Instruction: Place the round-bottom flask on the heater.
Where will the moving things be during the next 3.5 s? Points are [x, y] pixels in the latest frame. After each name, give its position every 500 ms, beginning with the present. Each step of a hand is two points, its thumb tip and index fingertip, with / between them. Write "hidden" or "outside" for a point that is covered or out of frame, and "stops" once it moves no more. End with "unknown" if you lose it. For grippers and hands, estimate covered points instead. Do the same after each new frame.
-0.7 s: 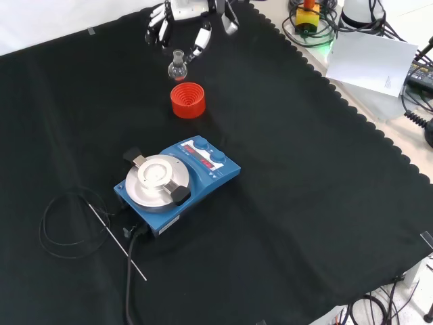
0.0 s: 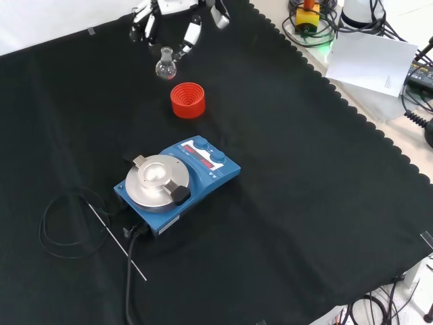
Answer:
glass round-bottom flask: [166, 64] [158, 91] [150, 118] [141, 144] [146, 153] [151, 161] [153, 166] [153, 167]
white five-fingered robot hand: [174, 60]/[156, 52] [166, 86]/[147, 80] [158, 112]/[137, 108] [150, 139]/[127, 136] [155, 145]/[130, 145] [160, 152]/[133, 154] [163, 154]/[133, 158] [163, 153]/[131, 158]

